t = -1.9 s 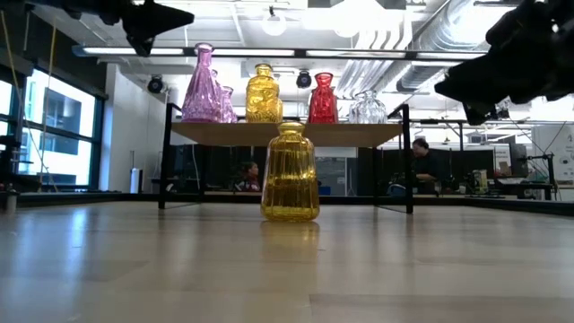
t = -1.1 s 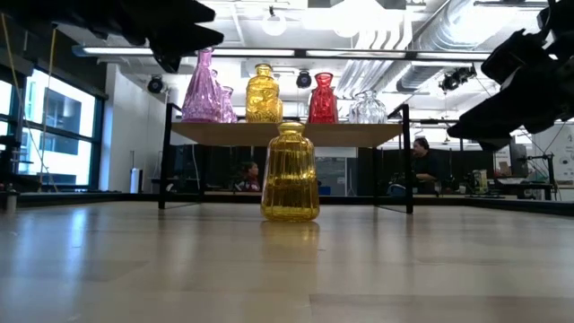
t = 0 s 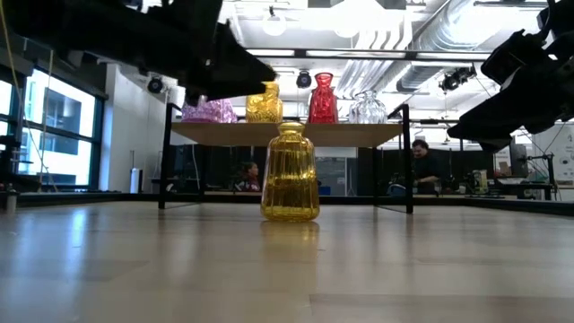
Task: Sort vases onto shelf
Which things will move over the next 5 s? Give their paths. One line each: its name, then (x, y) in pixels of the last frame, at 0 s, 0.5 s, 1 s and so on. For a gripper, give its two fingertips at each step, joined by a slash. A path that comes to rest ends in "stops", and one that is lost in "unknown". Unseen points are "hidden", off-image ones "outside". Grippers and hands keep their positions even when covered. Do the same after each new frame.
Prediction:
yellow ribbed glass vase: (291, 173) (291, 173) (291, 173) (291, 173) (290, 173) (290, 171) (290, 171) (288, 168) (280, 145) (266, 98) (259, 85)
robot's left gripper: (265, 88)/(274, 77) (272, 92)/(283, 80) (278, 116)/(292, 100) (291, 127)/(309, 114) (290, 134)/(307, 122) (290, 138)/(301, 132) (291, 138)/(300, 133) (290, 137)/(299, 131) (287, 118)/(296, 112) (270, 63)/(278, 56) (260, 47)/(268, 42)

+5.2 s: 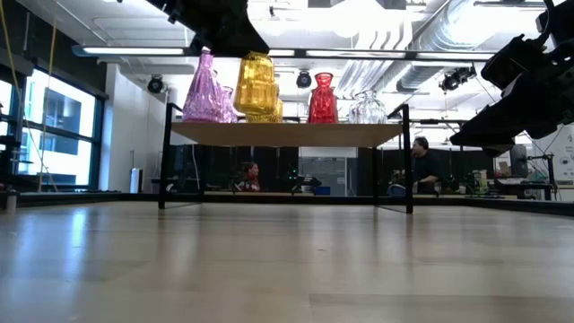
yellow ribbed glass vase: (256, 80) (258, 79) (262, 89) (256, 86) (257, 86) (259, 88) (259, 89) (260, 90) stops
robot's left gripper: (259, 54)/(268, 50) (260, 56)/(268, 51) (263, 65)/(273, 60) (255, 62)/(266, 58) (253, 63)/(265, 59) (255, 65)/(268, 61) (255, 67)/(269, 63) (255, 69)/(272, 64) (256, 75)/(275, 69) (254, 77)/(272, 72) (254, 78)/(273, 73)

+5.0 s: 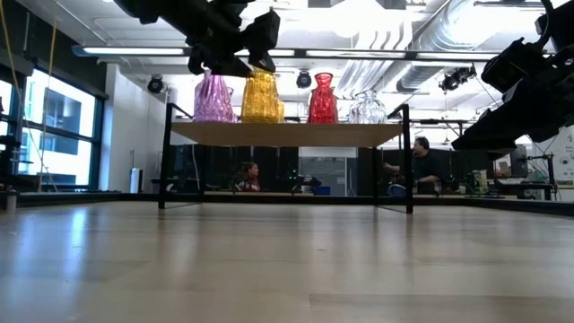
robot's left gripper: (254, 78)/(273, 73) (255, 75)/(274, 71) (255, 74)/(275, 69) (252, 74)/(276, 68) (254, 65)/(278, 58) (244, 31)/(267, 22) (208, 3)/outside (150, 17)/outside (119, 24)/outside (105, 40)/outside (89, 44)/(9, 5)
robot's right gripper: (463, 137)/(453, 145) (463, 137)/(453, 145) (463, 137)/(453, 145) (463, 137)/(453, 145) (463, 137)/(453, 145) (463, 138)/(453, 146) (463, 138)/(453, 146) (463, 138)/(453, 146) (466, 146)/(454, 149) (444, 78)/(436, 92) outside/(432, 11)

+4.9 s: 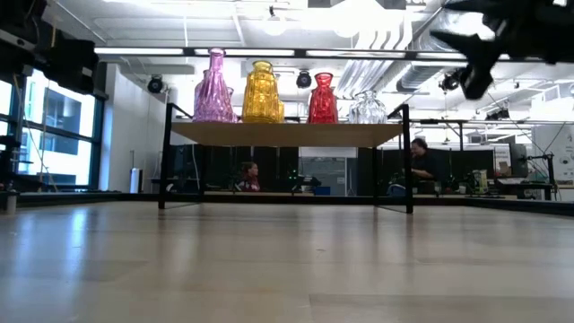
robot's left gripper: (90, 45)/(11, 6) (85, 42)/outside (85, 43)/outside (86, 44)/(2, 1) (86, 44)/(2, 1) (88, 45)/(7, 2) (101, 46)/(34, 10) (104, 44)/(41, 9) stops
robot's right gripper: (441, 11)/(431, 32) outside outside outside outside outside outside outside outside outside outside

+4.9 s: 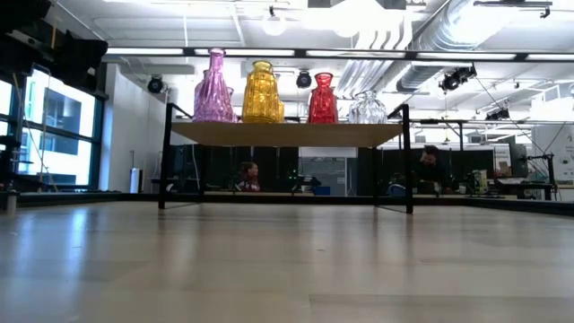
red ribbed cylindrical vase: hidden hidden hidden hidden hidden (343, 53) (330, 62) (316, 68) (313, 58) (309, 96) (295, 132)
robot's left gripper: (104, 44)/(40, 9) (104, 44)/(40, 9) (105, 45)/(42, 9) (109, 47)/(50, 13) (109, 48)/(50, 14) (109, 50)/(50, 13) (108, 58)/(50, 22) (110, 62)/(56, 26) (112, 64)/(62, 25) (115, 23)/outside (113, 22)/outside
robot's right gripper: outside outside outside outside (455, 42)/(455, 42) (372, 21)/(372, 21) (333, 26)/(333, 26) (332, 39)/(332, 39) (330, 25)/(331, 25) (323, 53)/(323, 53) (310, 82)/(310, 82)

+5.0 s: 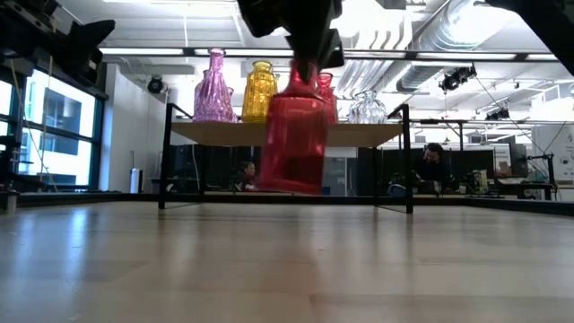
red ribbed cylindrical vase: (295, 132) (301, 152) (304, 163) stops
robot's left gripper: (113, 22)/outside (111, 20)/outside (111, 21)/outside (111, 25)/outside (127, 39)/outside outside outside (251, 5)/outside (298, 65)/(293, 35) (311, 75)/(298, 48) (312, 90)/(298, 68)
robot's right gripper: (310, 82)/(310, 82) (311, 110)/(311, 111) (311, 111)/(314, 116) (310, 81)/(313, 88) (323, 27)/(327, 37) outside outside outside outside (487, 13)/(486, 21) (487, 15)/(486, 23)

